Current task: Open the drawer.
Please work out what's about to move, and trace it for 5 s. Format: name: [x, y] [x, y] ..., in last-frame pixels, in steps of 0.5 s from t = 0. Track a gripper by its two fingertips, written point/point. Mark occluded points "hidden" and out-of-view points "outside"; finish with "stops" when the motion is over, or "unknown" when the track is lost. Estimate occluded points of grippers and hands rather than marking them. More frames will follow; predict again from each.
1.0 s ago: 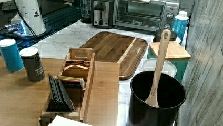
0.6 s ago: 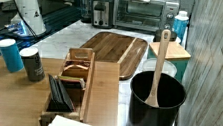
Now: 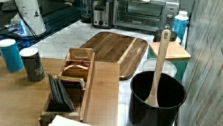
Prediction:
robot gripper: outside [90, 17]/[95, 11] [85, 26]/[90, 19] [78, 38]/[85, 29] [72, 50]/[79, 39] [68, 55]/[76, 44] [63, 59]/[73, 48] [63, 64]/[72, 53] [65, 68]/[72, 60] [67, 65]/[72, 60] [71, 60]/[73, 57]

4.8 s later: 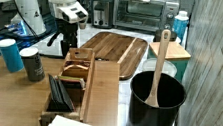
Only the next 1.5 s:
wooden drawer: [57, 87] [62, 76] [66, 65] [70, 56]
robot gripper: [69, 64]/[71, 61] [73, 55]/[75, 52] [77, 46]/[79, 43] [80, 39]/[83, 36]

